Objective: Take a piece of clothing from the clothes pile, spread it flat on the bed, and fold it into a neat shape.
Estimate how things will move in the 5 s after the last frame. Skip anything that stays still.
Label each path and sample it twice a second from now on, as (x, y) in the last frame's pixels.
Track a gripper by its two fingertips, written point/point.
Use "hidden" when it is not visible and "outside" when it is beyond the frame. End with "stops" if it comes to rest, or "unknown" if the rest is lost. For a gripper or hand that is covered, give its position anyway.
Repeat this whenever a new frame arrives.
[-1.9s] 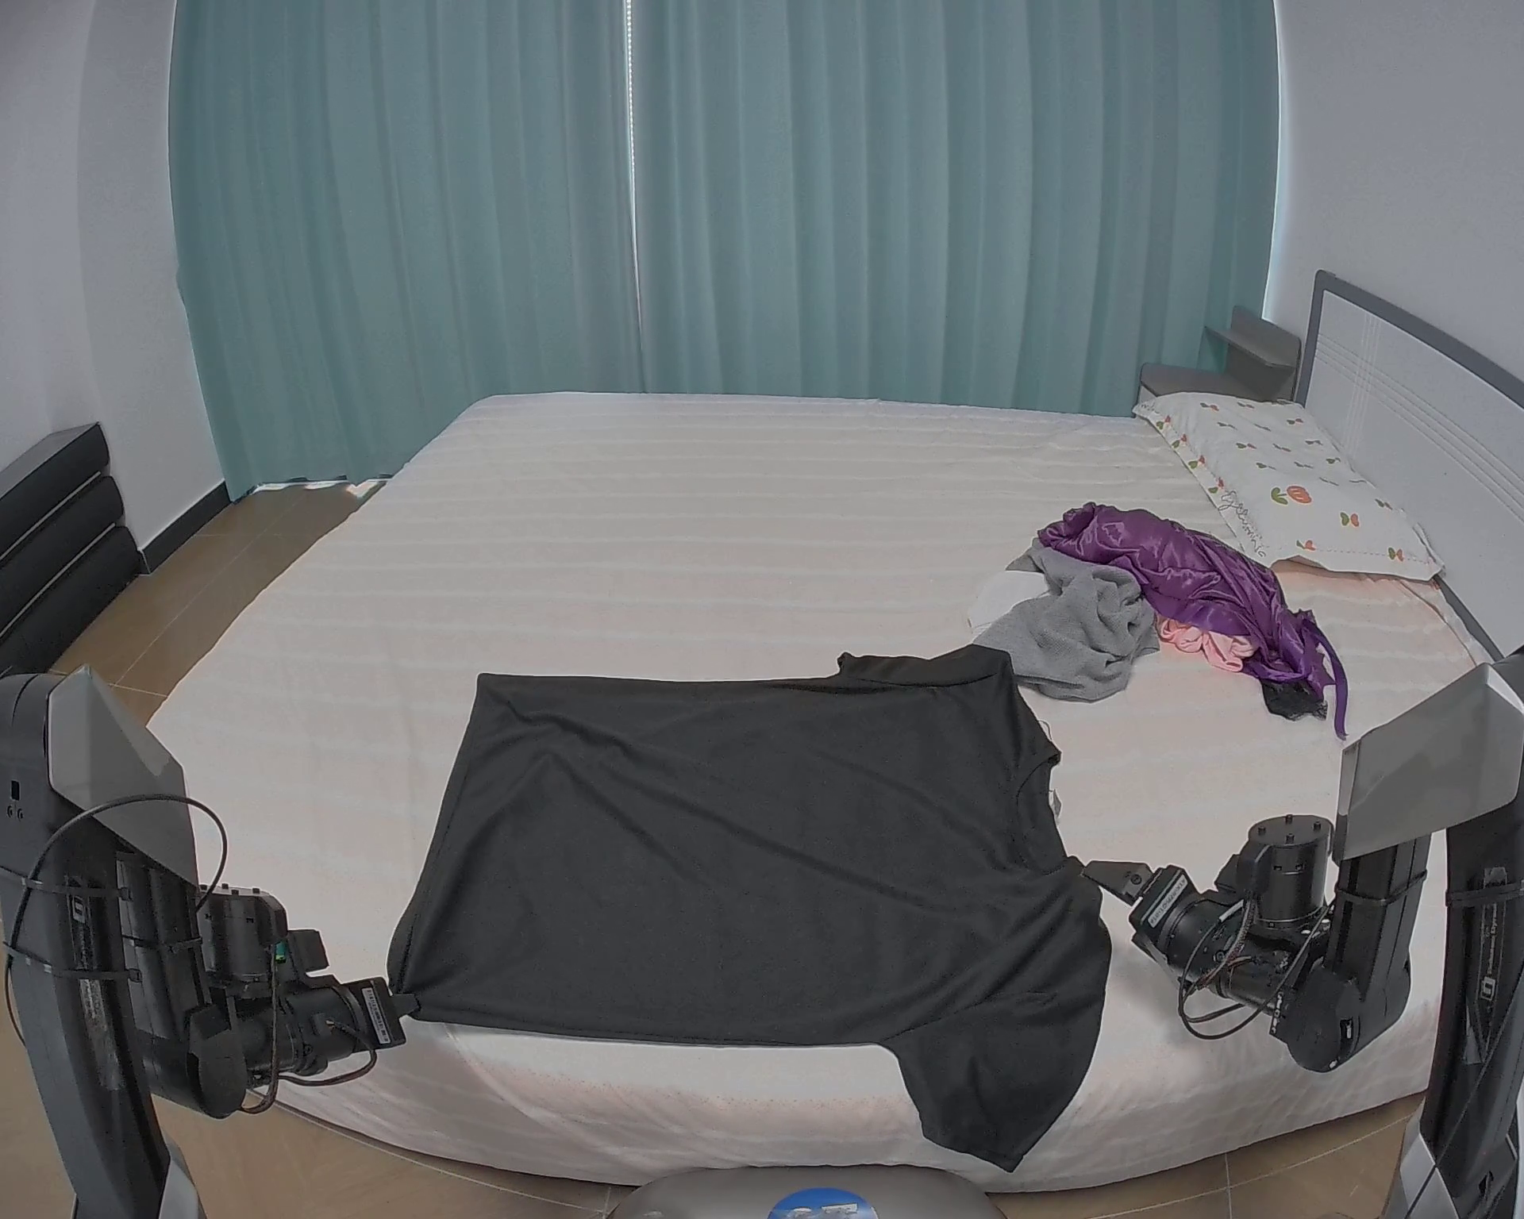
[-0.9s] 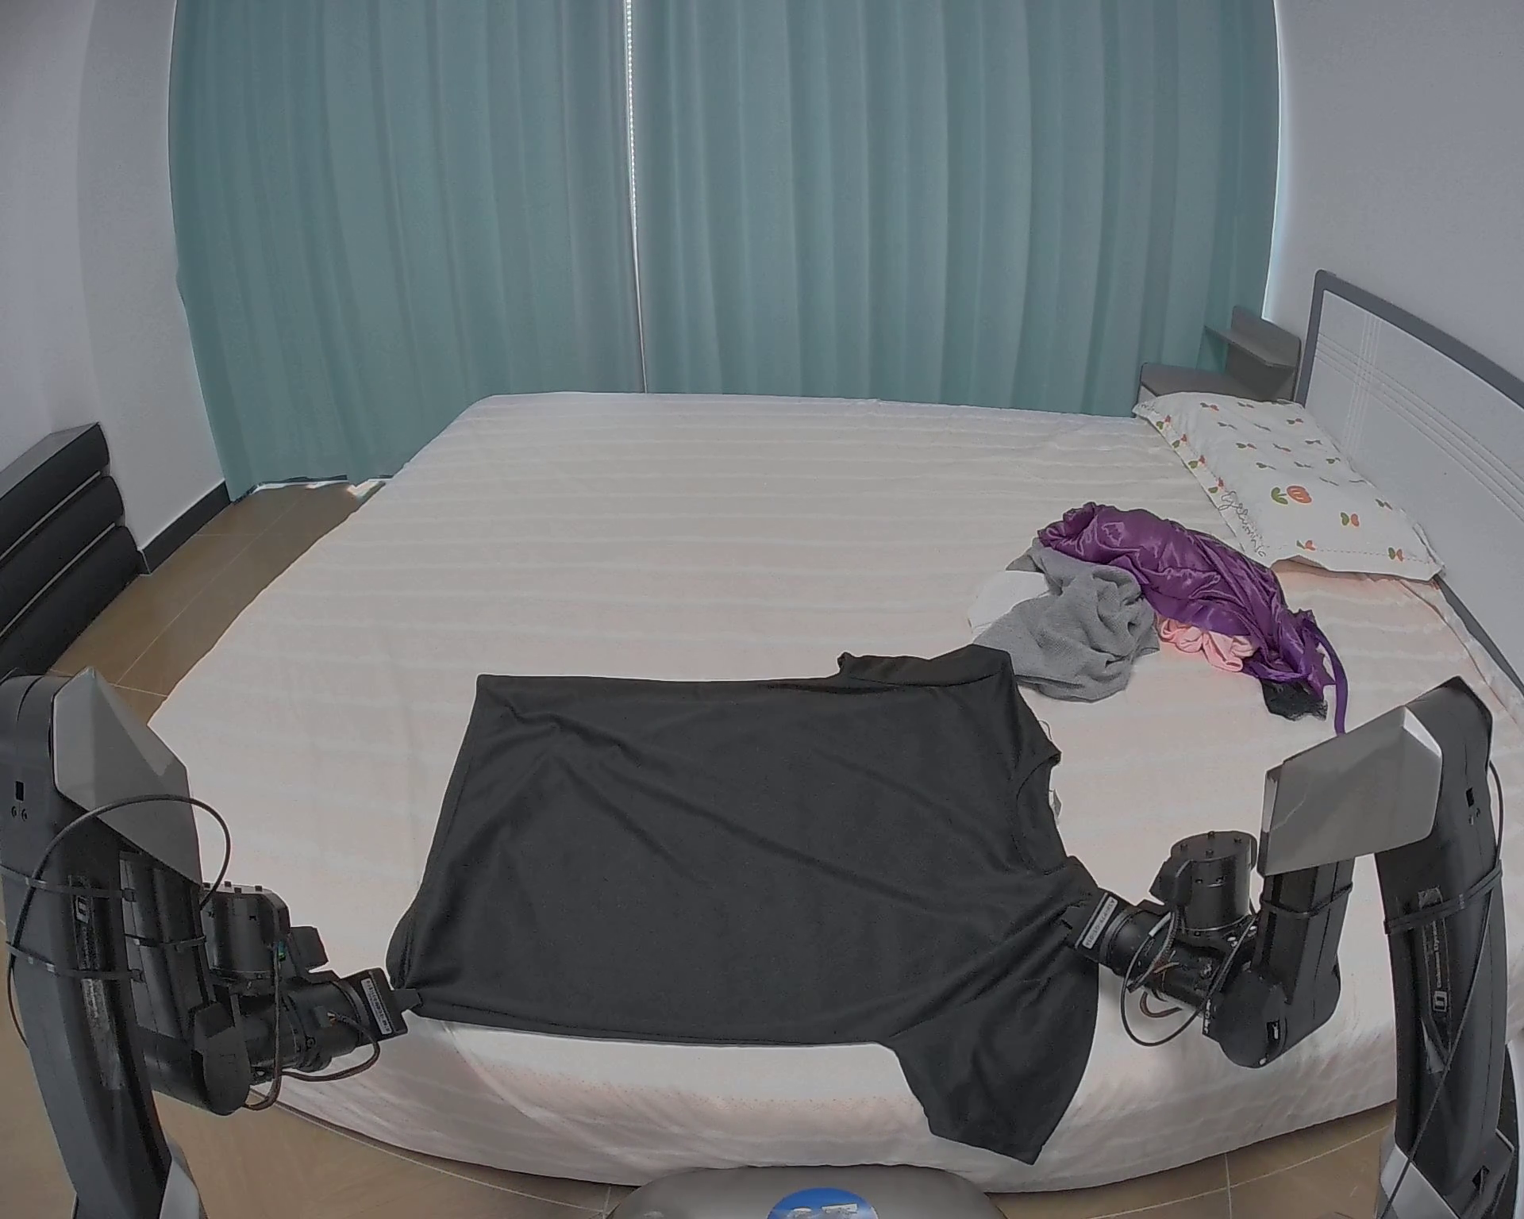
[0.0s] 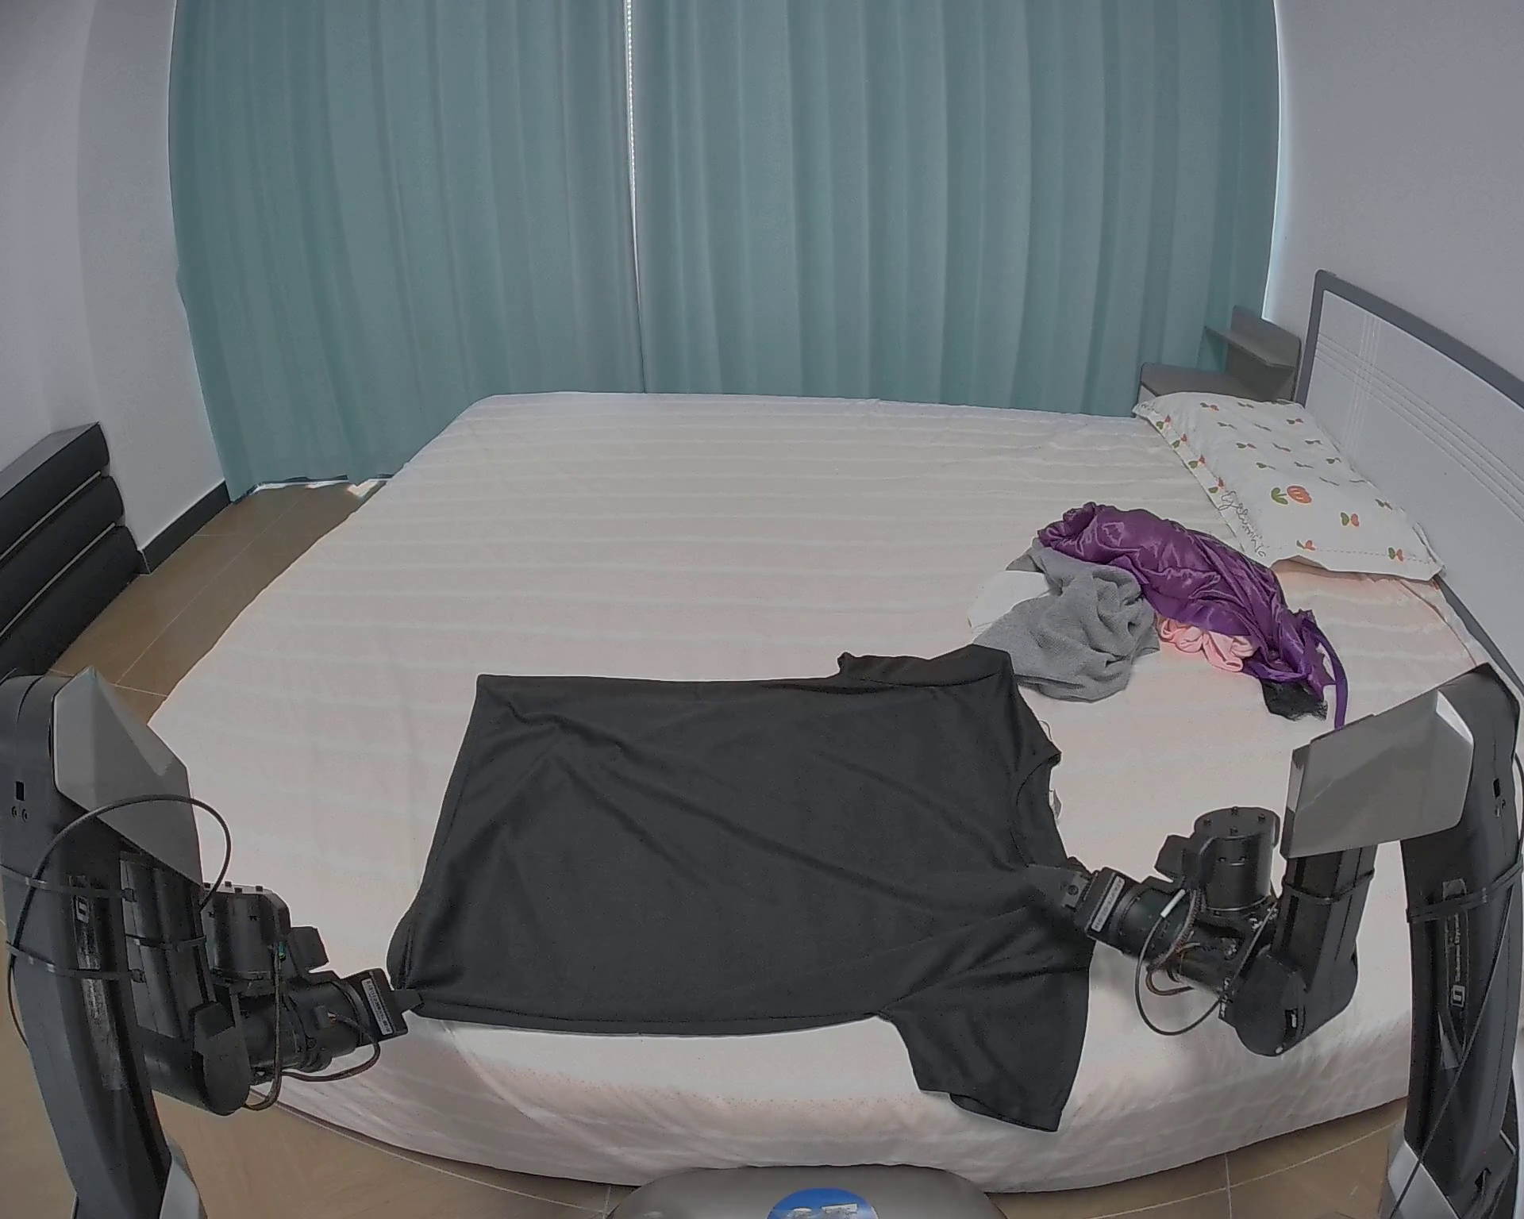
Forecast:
black T-shirt: (771, 862) (771, 862) (771, 862) (773, 862) (774, 863) (774, 864) (777, 888) (779, 921) (781, 946) (780, 926) (774, 889)
robot's left gripper: (409, 996)/(414, 994) (409, 995)/(415, 994) (409, 995)/(415, 993) (409, 995)/(415, 993) (400, 990)/(405, 988) (381, 990)/(387, 989) (370, 1003)/(376, 1003) (350, 1044)/(357, 1044) (332, 1077)/(339, 1078) (330, 1019)/(337, 1019) (348, 926)/(355, 925)
robot's right gripper: (1034, 872)/(1101, 906) (1033, 983)/(1103, 1003) (1009, 996)/(1082, 1013) (1067, 1007)/(1071, 1008) (1093, 1014)/(1096, 1015) (1122, 1000)/(1125, 1002) (1139, 1038)/(1142, 1039) (1158, 1062)/(1161, 1062) (1177, 1086)/(1181, 1085) (1179, 1039)/(1183, 1039) (1151, 943)/(1155, 943)

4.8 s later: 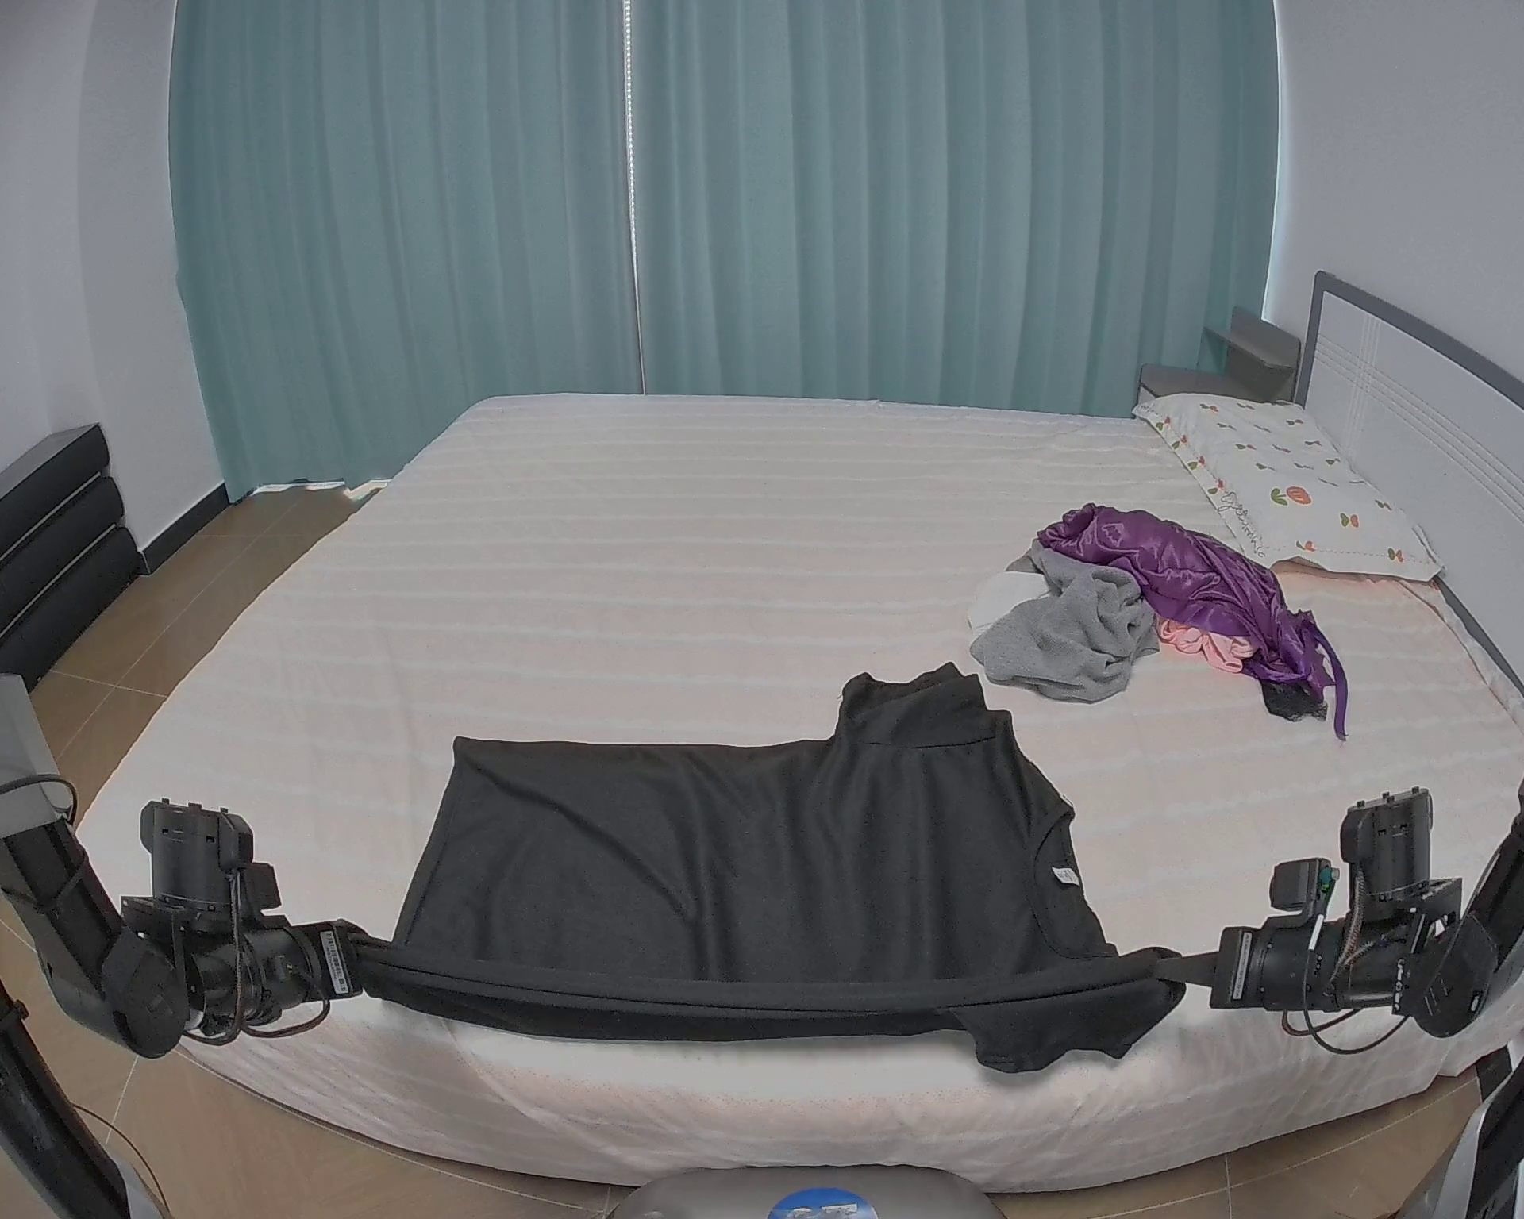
black T-shirt: (776, 890) (771, 886) (769, 883) (769, 883) (769, 883) (768, 896) (767, 926) stops
robot's left gripper: (338, 952)/(345, 951) (359, 919)/(366, 918) (375, 911)/(382, 910) (401, 905)/(407, 903) (374, 918)/(459, 883) (360, 902)/(432, 837) (408, 961)/(488, 904) (396, 972)/(482, 918) (420, 1001)/(512, 955) (399, 935)/(473, 872) (398, 898)/(453, 821)
robot's right gripper: (1165, 968)/(1169, 968) (1142, 933)/(1146, 934) (1127, 917)/(1131, 917) (1094, 904)/(1098, 905) (1046, 882)/(1117, 912) (1078, 862)/(1129, 922) (1080, 908)/(1129, 969) (1074, 931)/(1125, 990) (1070, 943)/(1122, 1000) stops

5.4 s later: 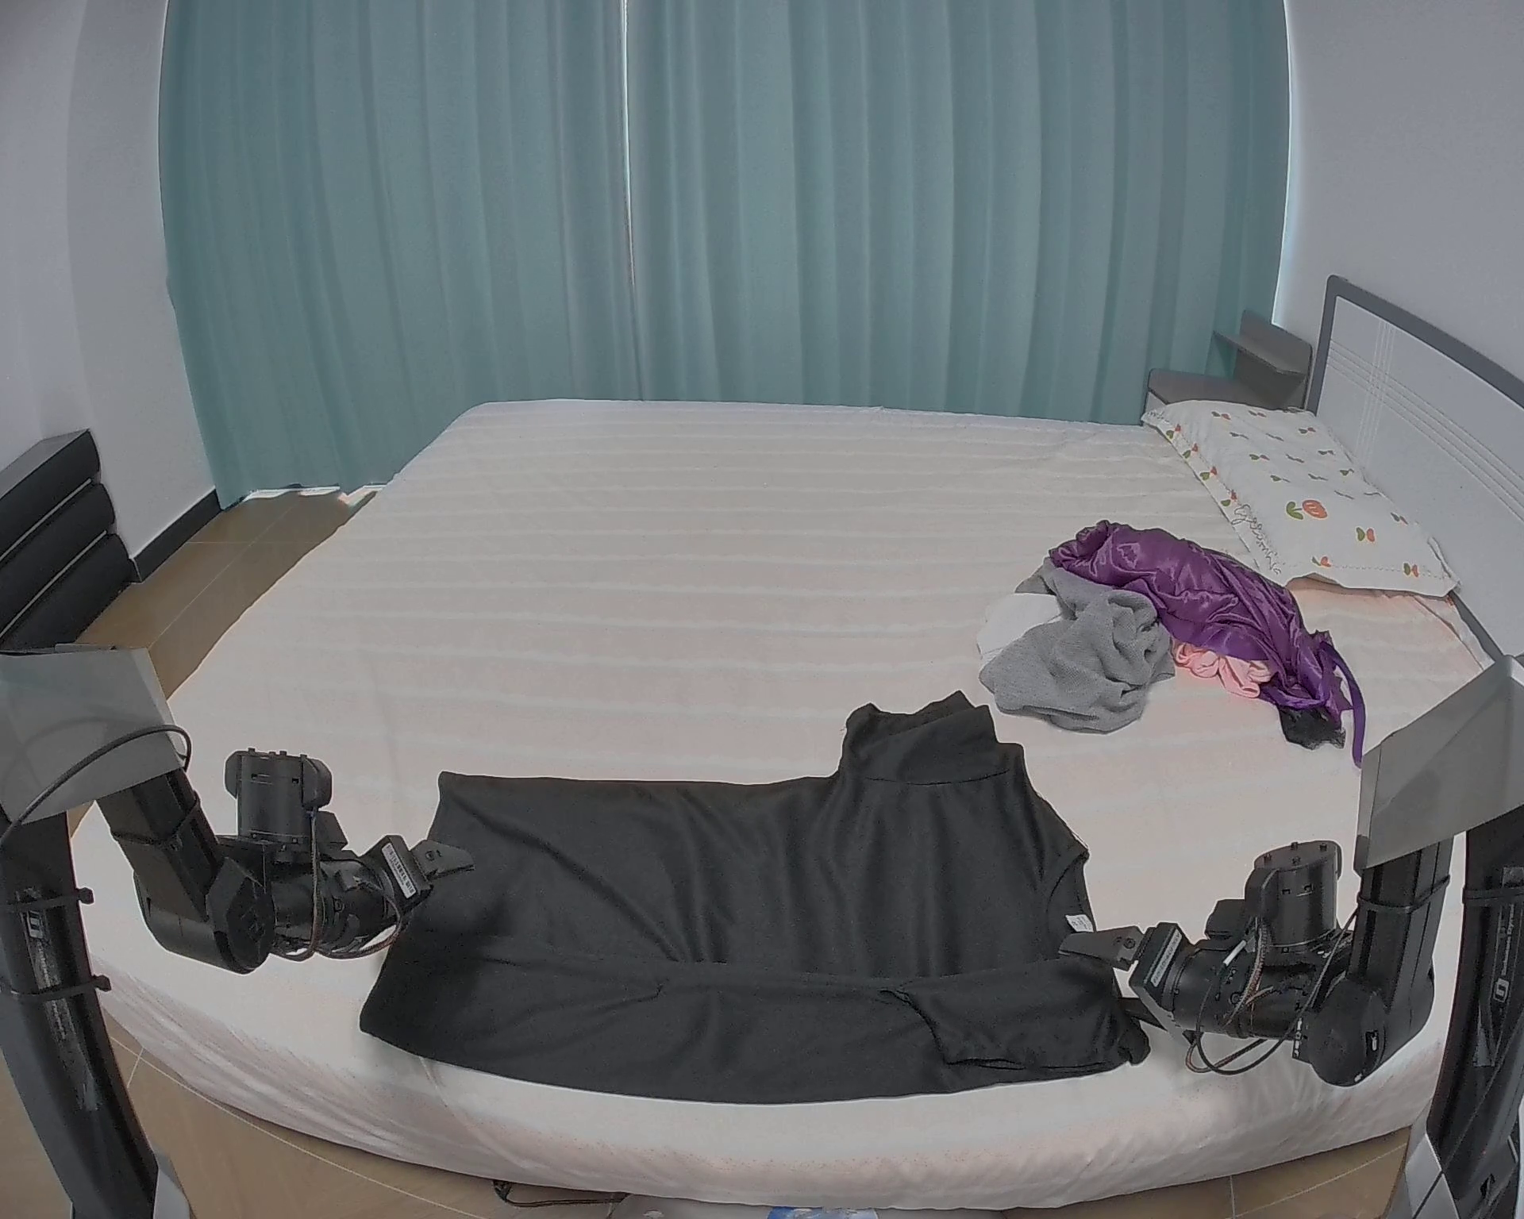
robot's left gripper: (397, 913)/(466, 860) (403, 931)/(475, 881) (421, 925)/(428, 922) (407, 914)/(411, 911) (394, 908)/(399, 905) (393, 905)/(397, 902) (392, 905)/(397, 902) (379, 905)/(383, 902) (344, 920)/(348, 917) (327, 920)/(331, 917) (322, 949)/(327, 946)
robot's right gripper: (1068, 946)/(1120, 1003) (1068, 946)/(1120, 1003) (1068, 946)/(1120, 1003) (1059, 928)/(1115, 975) (1044, 924)/(1112, 946) (1040, 947)/(1111, 958) (1087, 967)/(1091, 968) (1105, 971)/(1108, 972) (1123, 950)/(1127, 952) (1140, 954)/(1143, 955) (1159, 976)/(1163, 977)

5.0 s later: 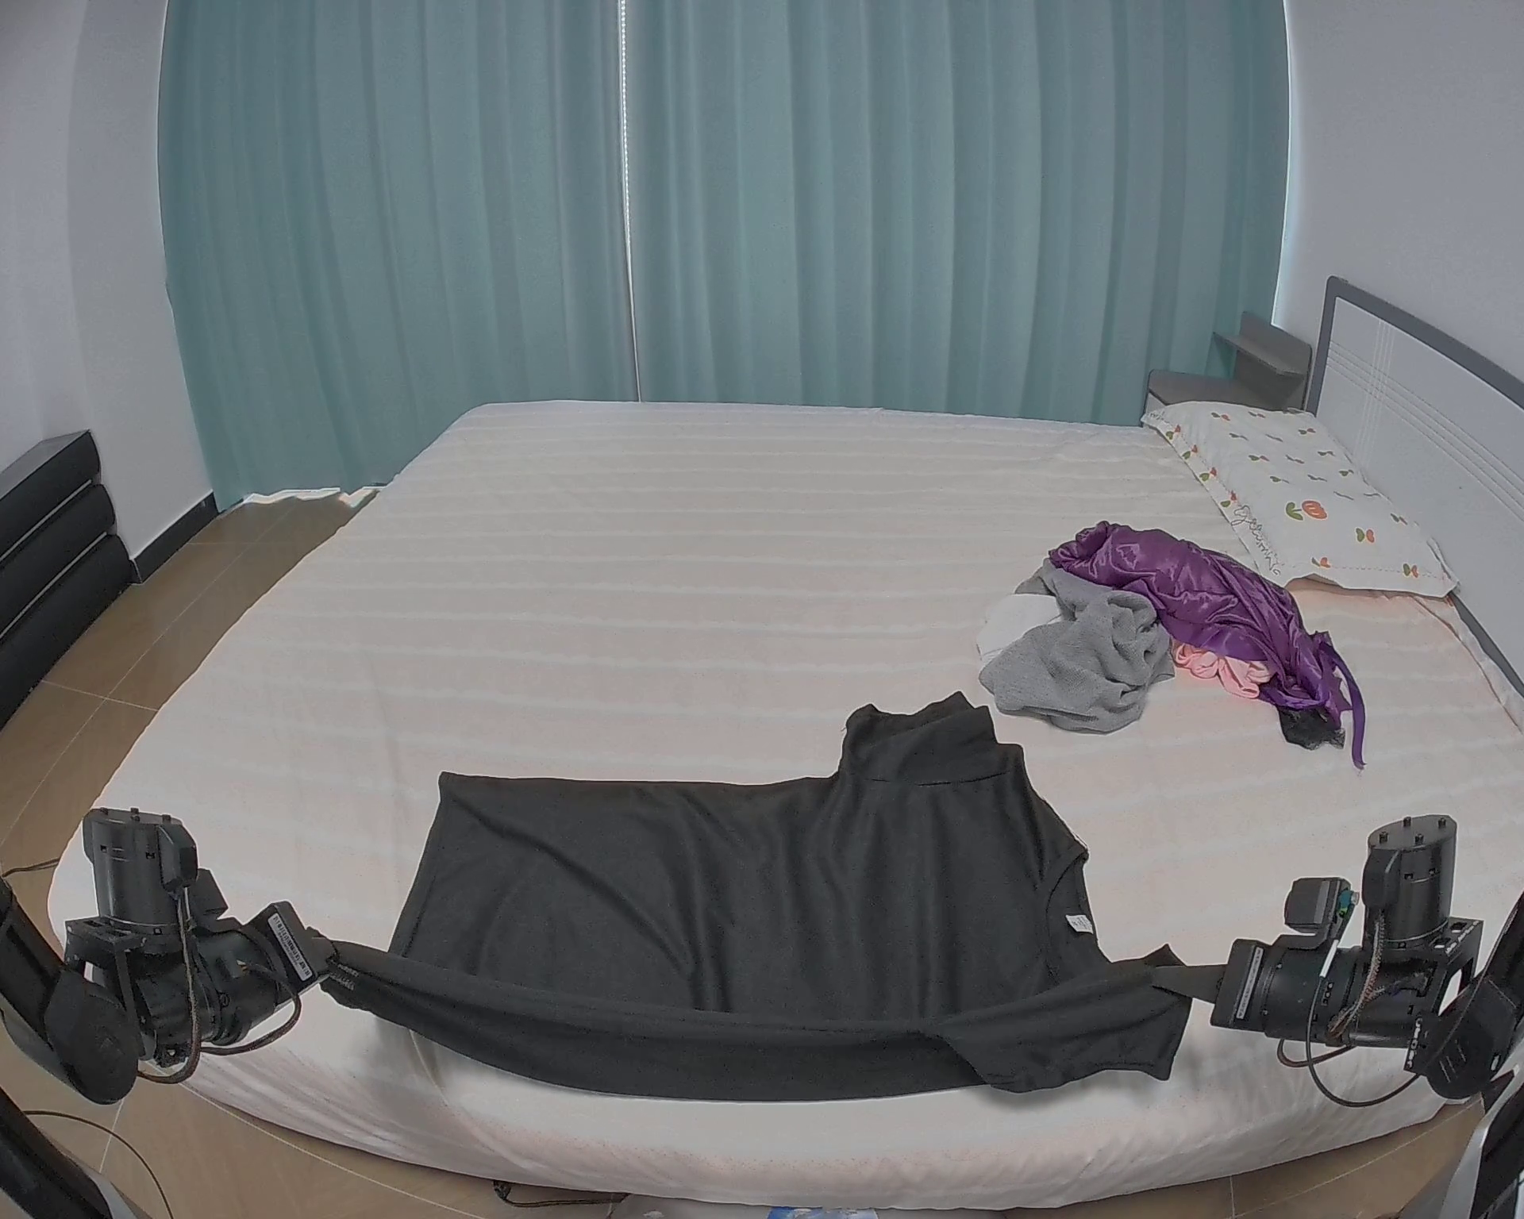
black T-shirt: (771, 931) (769, 927) (767, 924) (767, 924) (767, 924) (768, 908) (769, 893) stops
robot's left gripper: (322, 949)/(327, 946) (342, 921)/(346, 918) (374, 916)/(378, 913) (397, 921)/(401, 918) (376, 951)/(448, 896) (364, 940)/(429, 874) stops
robot's right gripper: (1159, 976)/(1163, 977) (1138, 939)/(1142, 940) (1102, 911)/(1106, 912) (1081, 920)/(1085, 922) (1050, 878)/(1113, 925) (1018, 935)/(1088, 991) (1010, 956)/(1085, 1008) (1044, 929)/(1112, 987) (1087, 913)/(1148, 977) (1099, 898)/(1159, 961) (1083, 906)/(1148, 944)

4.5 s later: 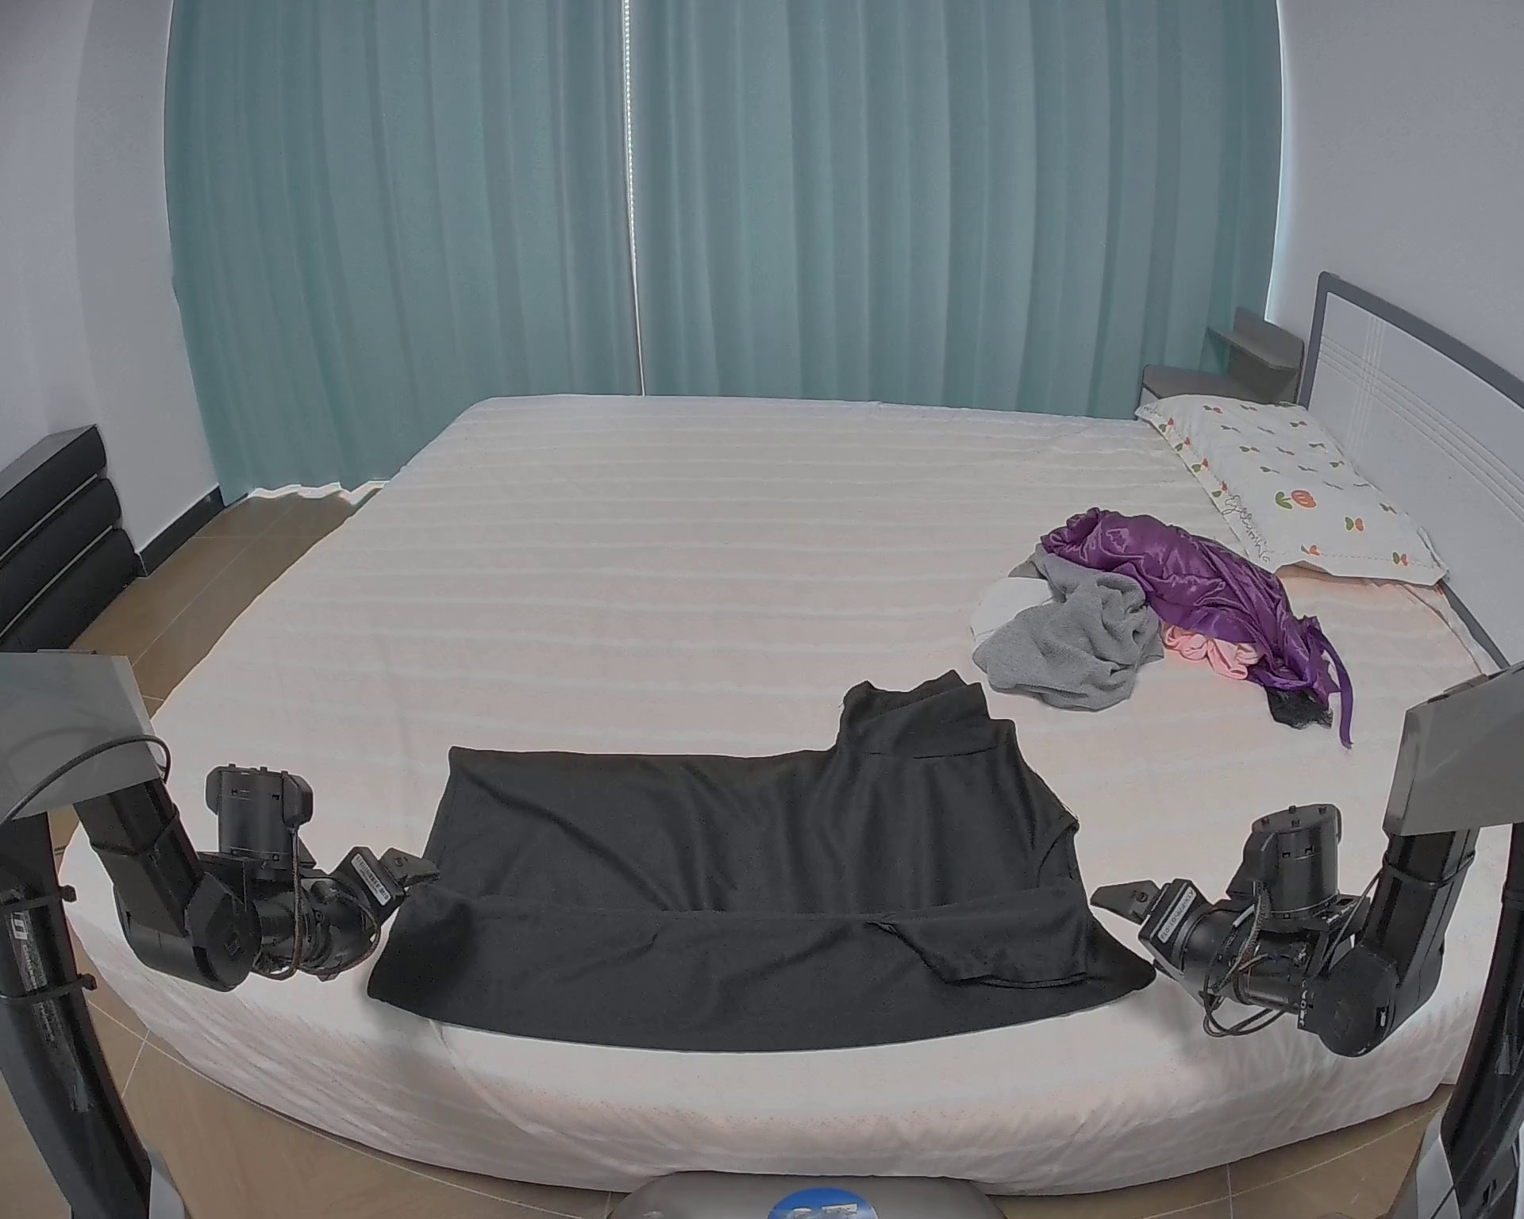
robot's right gripper: (1099, 898)/(1159, 961) (1083, 906)/(1148, 944) (1129, 947)/(1132, 949) (1144, 941)/(1147, 943) (1122, 913)/(1173, 950) (1046, 884)/(1108, 937) (979, 917)/(1047, 972) (976, 943)/(1046, 997) (984, 927)/(1053, 982) (1021, 948)/(1025, 951) (1029, 953)/(1046, 967)

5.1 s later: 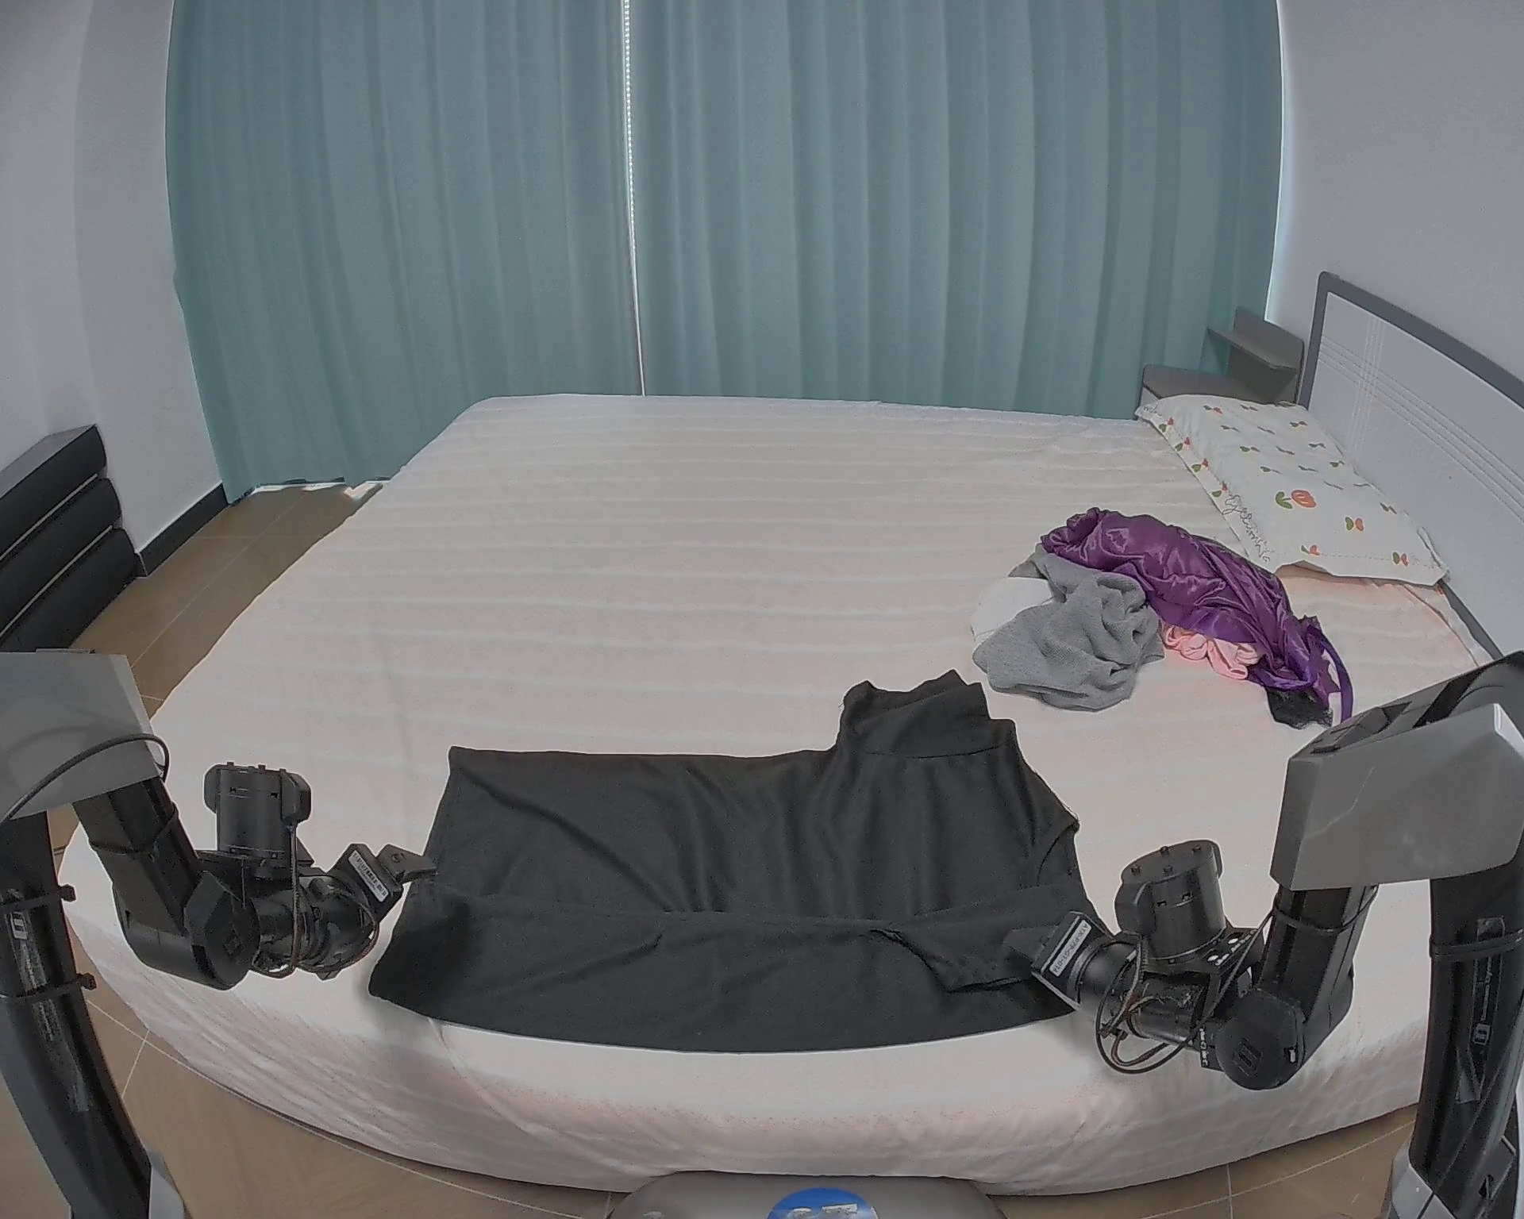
robot's right gripper: (1015, 940)/(1061, 978) (1024, 891)/(1090, 955) (1043, 915)/(1110, 977) (1044, 869)/(1110, 936) (1025, 903)/(1096, 961) (1066, 936)/(1070, 940) (1077, 923)/(1081, 927) (1087, 960)/(1092, 965) (1066, 931)/(1132, 990) (1098, 903)/(1153, 973) (1103, 889)/(1157, 961)

